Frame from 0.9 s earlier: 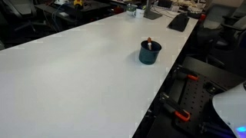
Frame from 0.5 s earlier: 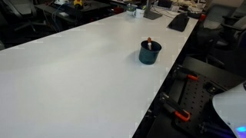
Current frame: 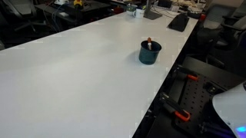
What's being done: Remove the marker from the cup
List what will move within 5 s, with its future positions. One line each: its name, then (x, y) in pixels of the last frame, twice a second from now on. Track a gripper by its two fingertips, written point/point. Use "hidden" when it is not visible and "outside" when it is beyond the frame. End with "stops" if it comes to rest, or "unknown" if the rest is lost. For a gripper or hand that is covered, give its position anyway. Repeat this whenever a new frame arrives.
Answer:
white marker with red cap: (150, 49) (150, 49) (150, 49) (150, 49) (150, 49) (150, 49) (150, 49) (150, 49) (150, 49) (150, 49) (144, 45)
gripper: outside outside outside (139, 4)/(122, 9) (146, 19)/(130, 25) (155, 31)/(141, 37) (155, 35)/(141, 40) (153, 40)/(143, 43) (150, 42)/(147, 43) (149, 41)/(147, 43) (143, 38)/(140, 39)

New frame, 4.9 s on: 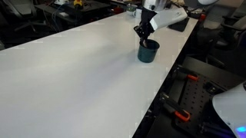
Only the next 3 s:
white marker with red cap: (146, 46) (134, 33) (124, 21) (121, 16) (119, 43) (122, 56) (126, 68)
dark teal cup: (148, 51) (141, 49) (139, 49) stops
gripper: (144, 39)/(141, 40) (133, 27)/(130, 28) (121, 8)/(118, 9) (118, 8)/(115, 9) (114, 37)/(111, 38) (114, 56)/(112, 58) (120, 63)/(118, 65)

